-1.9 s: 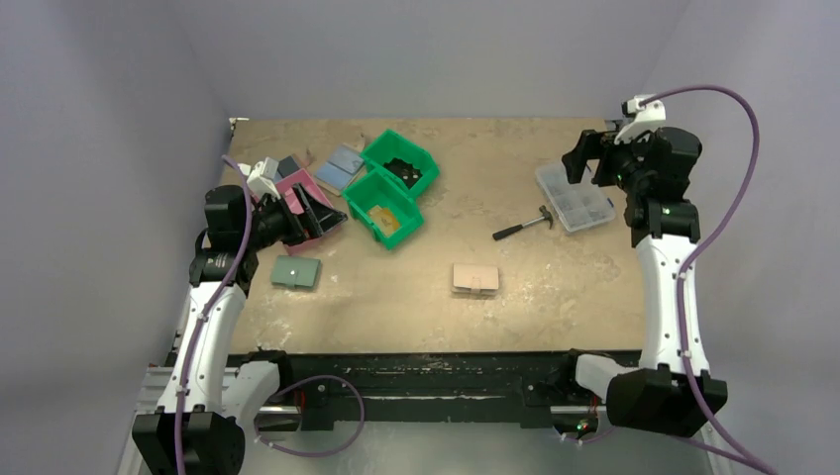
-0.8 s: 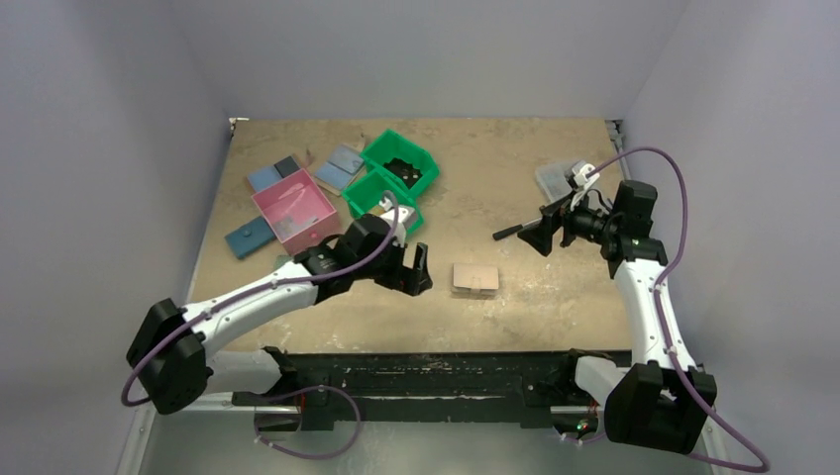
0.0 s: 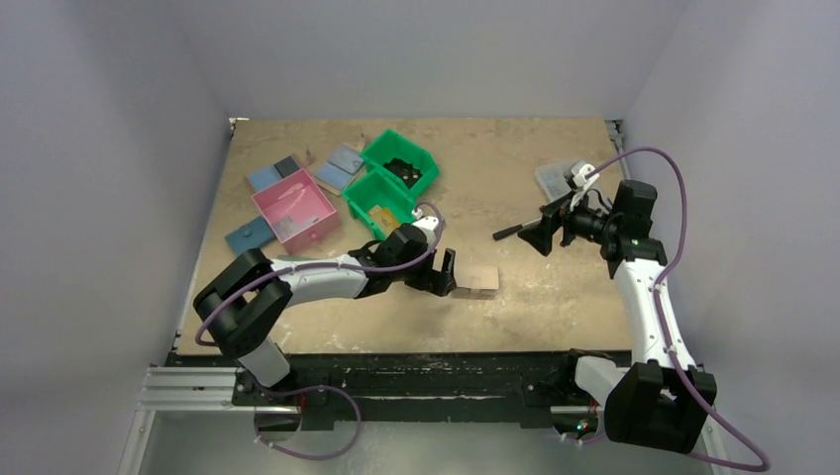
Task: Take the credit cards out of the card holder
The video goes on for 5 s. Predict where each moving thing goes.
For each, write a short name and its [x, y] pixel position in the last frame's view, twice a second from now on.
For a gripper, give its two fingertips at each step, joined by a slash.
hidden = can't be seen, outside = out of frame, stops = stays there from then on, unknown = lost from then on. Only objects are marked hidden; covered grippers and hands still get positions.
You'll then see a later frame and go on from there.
beige card holder: [475, 279] [475, 279] [475, 279] [474, 279] [474, 279] [471, 282] [474, 280] [476, 278] [475, 281] [465, 289] [461, 290]
robot's left gripper: [424, 275]/[454, 286] [432, 271]/[460, 282] [449, 247]/[469, 272] [465, 262]/[471, 284] [462, 261]/[469, 284] [454, 249]/[463, 276] [459, 252]/[459, 279] [464, 257]/[465, 280] [464, 264]/[465, 271] [449, 279]/[451, 285] [444, 266]/[446, 272]
robot's right gripper: [519, 231]/[542, 209] [519, 231]/[542, 209] [518, 232]/[541, 209] [518, 232]/[541, 209] [519, 232]/[541, 209] [519, 232]/[542, 209] [518, 233]/[541, 210] [517, 235]/[539, 213] [517, 238]/[538, 215] [514, 246]/[532, 224] [503, 265]/[515, 238]

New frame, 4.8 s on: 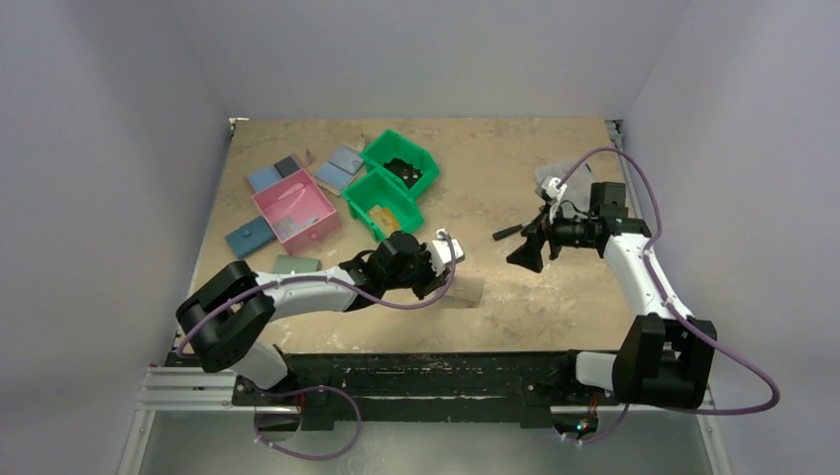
beige card holder: [461, 290] [462, 289] [465, 293] [468, 308] [470, 319] [470, 320] [470, 320] [471, 320] [468, 297] [466, 278] [466, 276]
robot's left gripper: [444, 275]/[447, 280] [443, 264]/[446, 269] [450, 289]/[451, 294] [448, 312]/[448, 316] [448, 301]/[455, 327] [431, 312]/[454, 318] [430, 313]/[447, 309] [443, 320]/[450, 317] [452, 279]/[453, 280] [457, 254]/[460, 258] [399, 231]/[426, 236]
robot's right gripper: [507, 258]/[521, 233] [504, 266]/[515, 238] [504, 268]/[515, 241] [504, 269]/[515, 242] [505, 271]/[515, 244] [505, 273]/[515, 245] [505, 273]/[515, 245] [505, 273]/[515, 245] [505, 273]/[515, 245] [505, 272]/[516, 243] [484, 290]/[487, 253]

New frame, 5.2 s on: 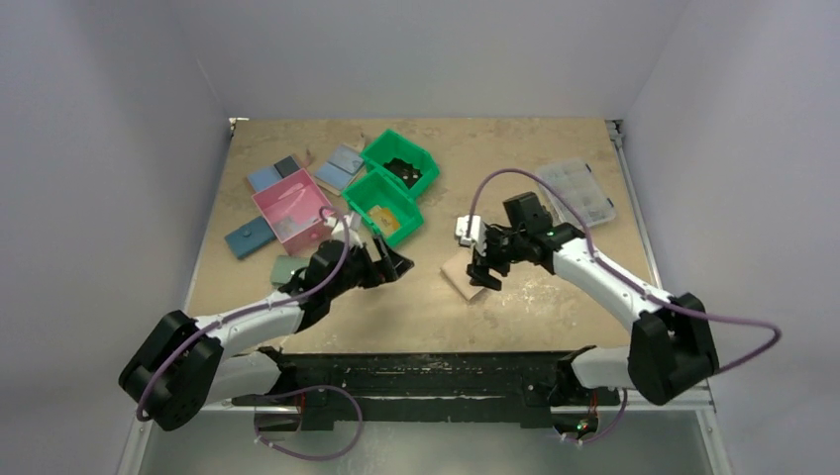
beige card holder: [466, 276] [466, 276] [467, 274] [467, 274] [467, 277] [465, 280] [469, 277] [469, 277] [462, 281] [456, 287] [449, 293]
robot's left gripper: [387, 267]/[412, 262] [393, 291]/[411, 279] [405, 290]/[426, 276] [409, 292]/[430, 277] [425, 289]/[444, 273] [441, 286]/[456, 272] [426, 282]/[445, 273] [407, 280]/[429, 270] [416, 293]/[437, 283] [419, 288]/[440, 278] [422, 292]/[430, 288]
robot's right gripper: [470, 283]/[473, 253] [463, 278]/[468, 263] [466, 271]/[470, 260] [470, 268]/[473, 261] [469, 267]/[469, 266] [468, 266]/[468, 266] [491, 254]/[493, 252] [485, 265]/[495, 255] [467, 272]/[477, 259] [443, 292]/[449, 277] [445, 289]/[451, 275]

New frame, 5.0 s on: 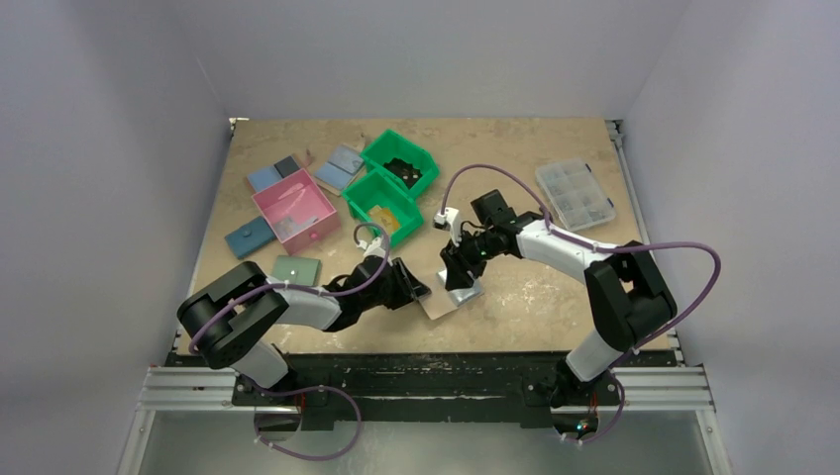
beige card holder: [449, 294] [448, 294] [448, 296] [449, 296] [450, 295] [450, 294] [449, 294] [447, 294] [442, 297] [440, 302] [435, 306]
robot's right gripper: [446, 287]/[453, 273] [455, 277]/[460, 270] [448, 290]/[451, 284] [437, 301]/[438, 298] [434, 309]/[434, 304] [434, 314]/[434, 308] [445, 290]/[447, 281] [457, 281]/[464, 269] [455, 287]/[460, 278] [448, 293]/[451, 287] [443, 301]/[445, 295]

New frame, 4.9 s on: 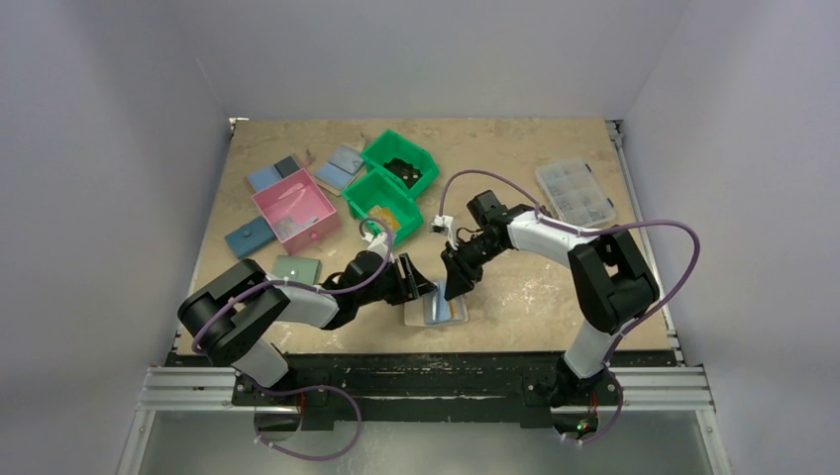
beige card holder: [436, 306] [433, 308] [431, 310] [430, 311] [433, 311] [436, 311] [436, 314] [433, 316] [426, 313] [419, 310] [416, 310]
robot's left gripper: [422, 290]/[435, 287] [423, 291]/[437, 287] [424, 291]/[437, 286] [425, 290]/[439, 286] [426, 290]/[439, 285] [431, 286]/[437, 284] [428, 289]/[431, 287] [421, 291]/[422, 290] [407, 288]/[409, 287] [398, 289]/[399, 287] [385, 295]/[392, 290]

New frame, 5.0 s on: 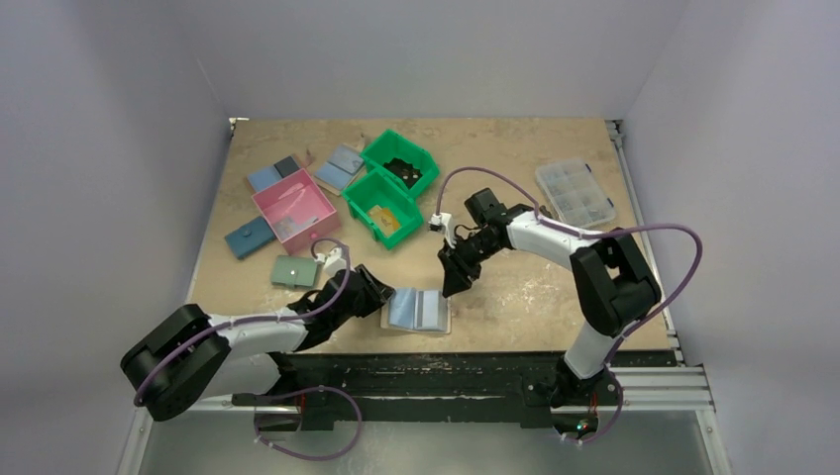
robot's left gripper: [384, 294]/[392, 290] [366, 281]/[389, 273] [407, 279]/[420, 278] [417, 297]/[425, 296] [411, 305]/[423, 303] [415, 303]/[427, 301] stops
robot's right gripper: [443, 295]/[446, 286] [440, 294]/[441, 284] [441, 296]/[441, 286] [442, 296]/[444, 286] [443, 296]/[444, 287] [443, 296]/[444, 290] [440, 304]/[441, 300] [441, 304]/[441, 300] [437, 306]/[438, 302] [436, 310]/[436, 304] [430, 310]/[431, 304]

